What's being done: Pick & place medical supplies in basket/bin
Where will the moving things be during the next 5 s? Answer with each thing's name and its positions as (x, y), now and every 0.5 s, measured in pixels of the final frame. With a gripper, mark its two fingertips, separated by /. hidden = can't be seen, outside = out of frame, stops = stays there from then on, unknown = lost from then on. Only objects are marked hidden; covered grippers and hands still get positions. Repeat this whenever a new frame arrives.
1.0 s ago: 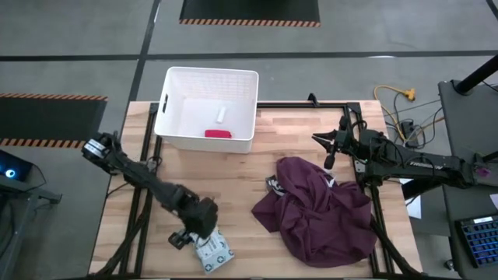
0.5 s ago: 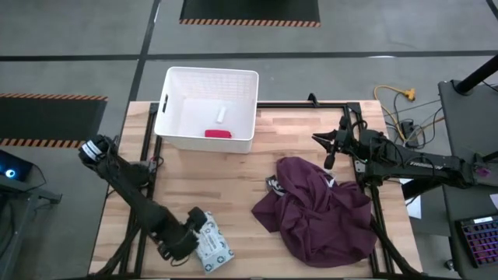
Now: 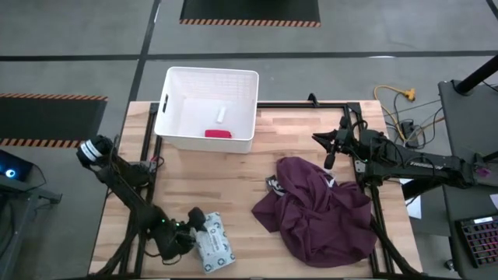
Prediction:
white and blue patterned packet: (213, 242) (215, 236) (216, 230) (218, 212) (220, 177) (219, 133) (209, 86) (211, 86) (205, 110) (202, 124) (202, 124)
robot's left gripper: (206, 233)/(197, 242) (210, 236)/(207, 240) (206, 237)/(206, 238) (199, 220)/(199, 220) (203, 185)/(203, 185) (202, 143)/(202, 143) (198, 102)/(198, 102) (199, 100)/(199, 100) (194, 106)/(194, 106) (220, 108)/(221, 110) (228, 129)/(228, 129)

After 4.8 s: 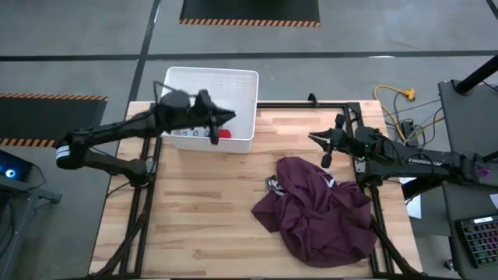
robot's left gripper: (231, 110)/(231, 111) (216, 149)/(216, 149) (197, 156)/(197, 156) (194, 158)/(194, 158) (194, 158)/(194, 158) (197, 160)/(197, 160) (200, 162)/(200, 162) (202, 164)/(202, 164) stops
robot's right gripper: (309, 134)/(309, 132) (315, 146)/(315, 145) (314, 149)/(314, 148) (311, 157)/(311, 156) stops

